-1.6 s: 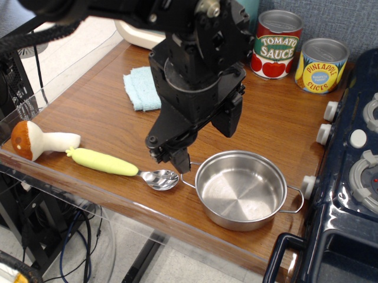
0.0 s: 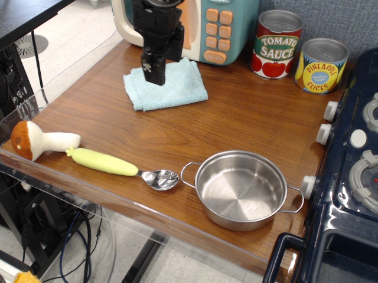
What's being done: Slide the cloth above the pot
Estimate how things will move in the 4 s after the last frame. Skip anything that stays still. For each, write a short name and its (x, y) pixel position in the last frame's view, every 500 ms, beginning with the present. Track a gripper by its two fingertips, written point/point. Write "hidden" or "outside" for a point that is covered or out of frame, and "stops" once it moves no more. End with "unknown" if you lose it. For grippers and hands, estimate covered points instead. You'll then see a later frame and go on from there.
light blue cloth: (166, 85) (166, 85) (173, 89) (190, 97) (208, 105) (246, 128) (256, 139) (260, 144) (260, 144)
steel pot: (241, 189) (241, 189) (241, 189) (241, 189) (241, 189) (241, 189) (241, 192) (240, 199) (240, 199)
black robot gripper: (158, 84)/(175, 61) (157, 95)/(172, 74) (163, 106)/(178, 85) (180, 114)/(196, 93) (198, 123)/(213, 101) (233, 148)/(252, 125) (243, 152)/(264, 130) (248, 144)/(271, 119) (243, 122)/(268, 93)

